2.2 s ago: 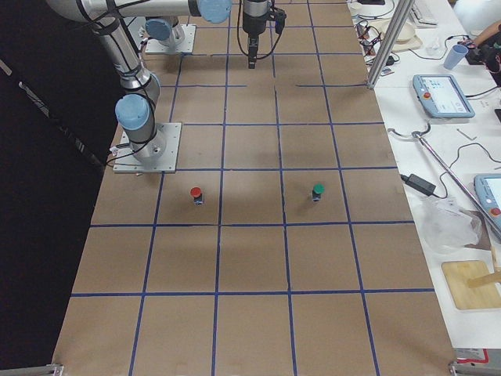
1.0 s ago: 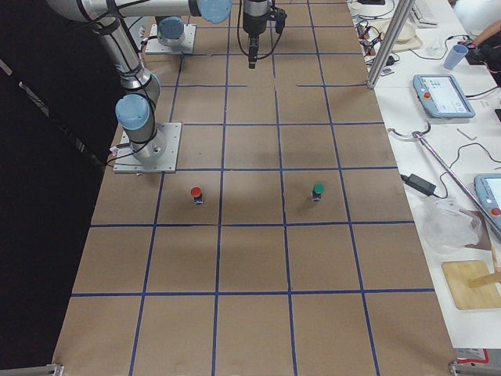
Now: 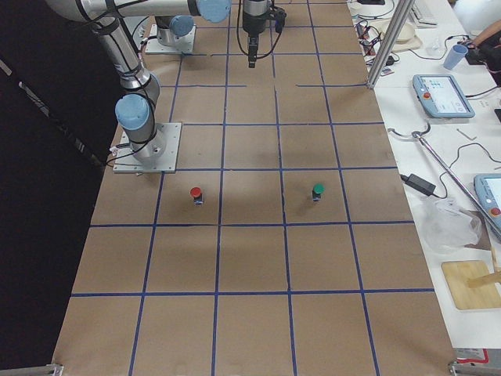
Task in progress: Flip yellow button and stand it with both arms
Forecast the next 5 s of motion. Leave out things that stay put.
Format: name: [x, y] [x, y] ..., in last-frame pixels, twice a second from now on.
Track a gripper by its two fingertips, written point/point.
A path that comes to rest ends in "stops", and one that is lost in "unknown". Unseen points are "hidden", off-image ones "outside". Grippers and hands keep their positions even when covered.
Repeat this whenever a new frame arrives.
robot's left gripper: outside outside outside [263, 3]/[250, 3] [263, 3]/[251, 4] [261, 5]/[255, 5] [263, 3]/[258, 4] [265, 8]/[260, 8] [271, 2]/[264, 2] outside outside
robot's right gripper: [253, 51]/[252, 67] [253, 51]/[252, 67] [253, 52]/[252, 68] [253, 52]/[252, 68] [253, 52]/[252, 68] [252, 51]/[251, 67] [253, 51]/[252, 67] [252, 51]/[251, 67] [253, 48]/[241, 66] [266, 25]/[245, 37] [274, 7]/[249, 11]

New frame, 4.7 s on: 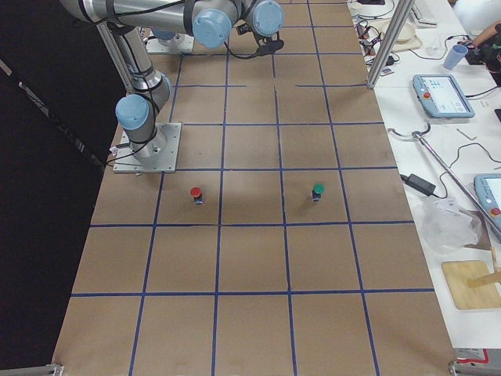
robot's right gripper: [269, 16]/[246, 25] [277, 2]/[252, 4] outside outside outside outside outside outside outside outside [264, 9]/[255, 11]

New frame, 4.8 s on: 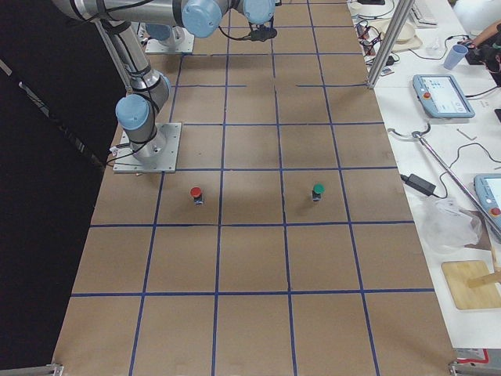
yellow push button: hidden hidden hidden [248, 71] [253, 97] [258, 115] [261, 135] [259, 162] [255, 181] [254, 185] [254, 189]
robot's right gripper: [265, 3]/[255, 4] [261, 22]/[253, 25] [255, 43]/[249, 49] [256, 67]/[253, 75] [259, 93]/[260, 101] [262, 121]/[268, 127] [259, 147]/[267, 151] [256, 160]/[264, 162] [251, 175]/[260, 177] [249, 180]/[258, 181] [250, 182]/[258, 183]

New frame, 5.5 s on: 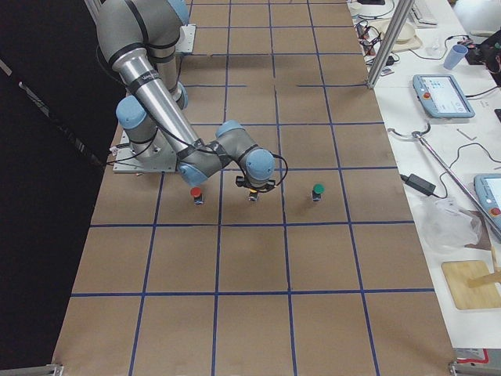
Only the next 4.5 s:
robot's right gripper: [249, 188]/[258, 189] [249, 187]/[258, 189] [245, 185]/[263, 188] [247, 183]/[267, 187] [244, 151]/[266, 161] [249, 105]/[260, 124] [242, 71]/[240, 91] [239, 54]/[233, 71] stops

